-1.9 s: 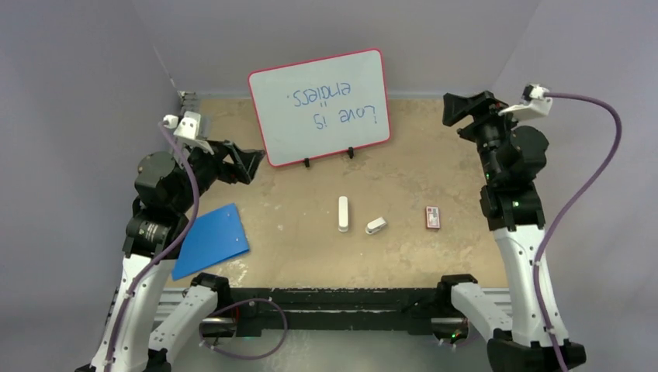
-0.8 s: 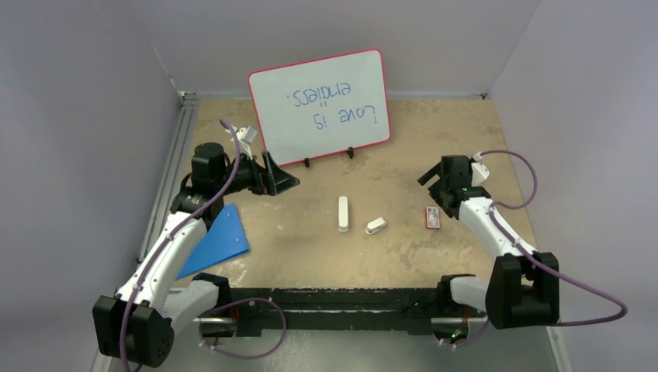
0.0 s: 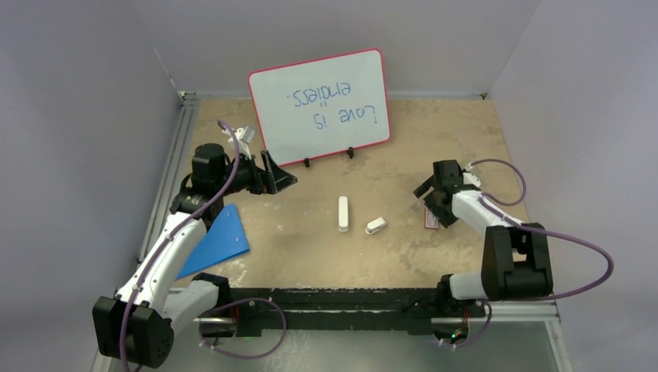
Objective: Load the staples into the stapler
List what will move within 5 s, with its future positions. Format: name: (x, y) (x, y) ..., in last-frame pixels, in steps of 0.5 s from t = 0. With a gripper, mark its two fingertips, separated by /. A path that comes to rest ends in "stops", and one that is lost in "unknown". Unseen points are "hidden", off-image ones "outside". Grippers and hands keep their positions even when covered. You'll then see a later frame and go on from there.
red and white staple box: (432, 217) (428, 218) (427, 218) (422, 209) hidden (316, 202) (305, 238) (310, 244) hidden hidden hidden
robot's left gripper: (278, 177)/(296, 179) (271, 180)/(291, 179) (267, 181)/(288, 179) (269, 182)/(290, 180) (273, 190)/(293, 185) (264, 208)/(280, 195) (278, 230)/(287, 219) (281, 229)/(289, 219) (290, 235)/(297, 227) (297, 238)/(301, 234) (299, 239)/(303, 236)
robot's right gripper: (421, 197)/(439, 218) (418, 203)/(435, 219) (419, 210)/(434, 222) (418, 205)/(427, 210) (365, 167)/(376, 167) (313, 209)/(321, 202) (307, 244)/(312, 233) (306, 253)/(317, 231) (308, 250)/(314, 237) stops

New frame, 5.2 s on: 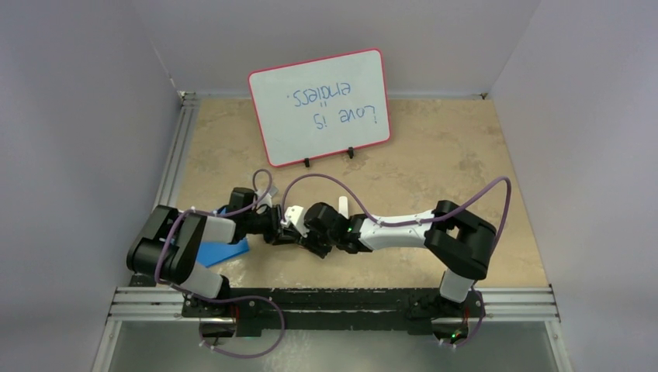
robot's right gripper: (310, 248)/(314, 239) (310, 248)/(314, 239) (306, 244)/(310, 235) (302, 250)/(312, 230) (314, 234)/(328, 226) (318, 235)/(329, 233) (315, 241)/(333, 234) (308, 249)/(322, 235) (308, 248)/(315, 239) (304, 246)/(312, 238) (308, 255)/(323, 240)

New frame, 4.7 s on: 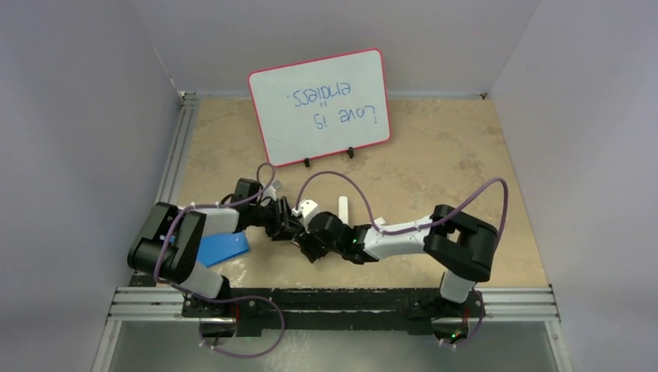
red and white staple box: (301, 244) (297, 240) (293, 238) (290, 244) (289, 247) stops
robot's left gripper: (300, 236)/(306, 231) (293, 234)/(305, 226) (286, 230)/(298, 222) (286, 235)/(292, 230) (286, 239)/(289, 236) (282, 241)/(286, 238) (279, 245)/(286, 239) (281, 247)/(290, 240) stops
robot's right gripper: (302, 249)/(314, 238) (308, 255)/(323, 240) (306, 254)/(316, 241) (303, 256)/(309, 247) (302, 258)/(307, 249) (297, 257)/(300, 248) (300, 258)/(300, 241) (306, 251)/(304, 237) (303, 251)/(301, 238) stops

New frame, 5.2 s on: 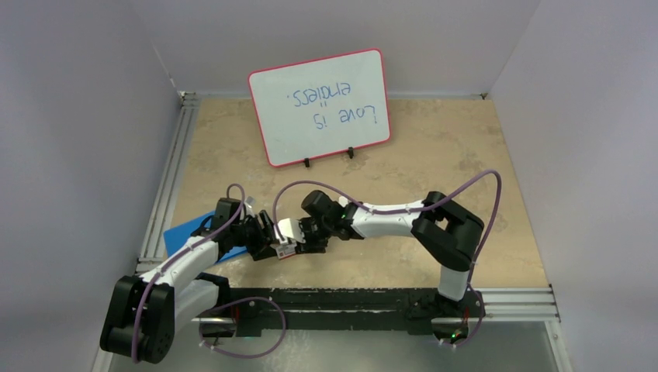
red and white staple box: (288, 250) (285, 251) (285, 251) (289, 250) (289, 250) (289, 250) (290, 248) (293, 238) (295, 233) (293, 232) (286, 225)
grey inner tray of staples: hidden hidden hidden (295, 248) (295, 248) (295, 248) (297, 245) (303, 235) (305, 230) (306, 227) (309, 214)
robot's left gripper: (279, 252)/(290, 242) (277, 254)/(288, 242) (275, 254)/(285, 244) (280, 251)/(288, 242) (280, 251)/(288, 243) (280, 252)/(288, 244) (279, 254)/(289, 243) (281, 254)/(285, 250) (280, 241)/(287, 235) (285, 234)/(286, 233) (280, 227)/(281, 227)
robot's right gripper: (305, 253)/(302, 239) (305, 254)/(302, 238) (305, 257)/(305, 241) (305, 233)/(316, 225) (298, 240)/(307, 236) (307, 241)/(309, 241) (310, 237)/(310, 237) (315, 229)/(315, 229) (319, 226)/(319, 226) (319, 225)/(319, 225) (324, 209)/(324, 209)

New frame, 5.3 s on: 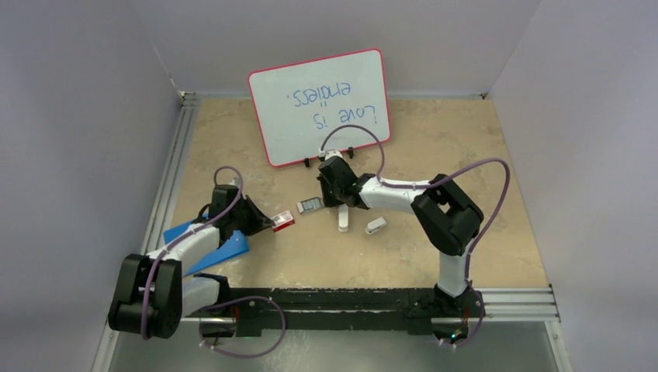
robot's left gripper: (272, 223)/(272, 222) (264, 217)/(271, 212) (276, 210)/(291, 203) (290, 229)/(303, 223) (295, 231)/(306, 225) (304, 241)/(315, 235) (308, 240)/(320, 233) (313, 240)/(324, 234) (328, 232)/(333, 229) (335, 230)/(338, 228) (336, 230)/(339, 228)
robot's right gripper: (324, 200)/(325, 200) (321, 179)/(335, 177) (341, 197)/(360, 197) (333, 222)/(353, 222) (337, 221)/(348, 222) stops

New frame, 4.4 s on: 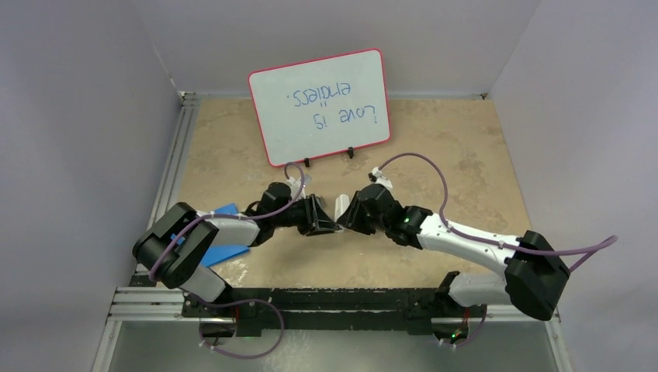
long white stapler: (341, 213) (341, 213) (337, 217) (340, 218) (346, 218) stops
robot's left gripper: (334, 229)/(338, 227) (335, 230)/(339, 228) (335, 230)/(336, 229) (329, 237)/(330, 237) (341, 242)/(342, 242) (345, 242)/(346, 241) (345, 241)/(347, 240) (346, 241)/(347, 240) (346, 241)/(347, 240) (346, 241)/(348, 240) (340, 239)/(349, 235)
robot's right gripper: (339, 221)/(345, 223) (339, 221)/(345, 223) (342, 219)/(348, 221) (351, 203)/(358, 206) (357, 187)/(364, 189) (353, 184)/(361, 185) (348, 190)/(367, 194) (349, 201)/(367, 205) (344, 206)/(356, 208) stops

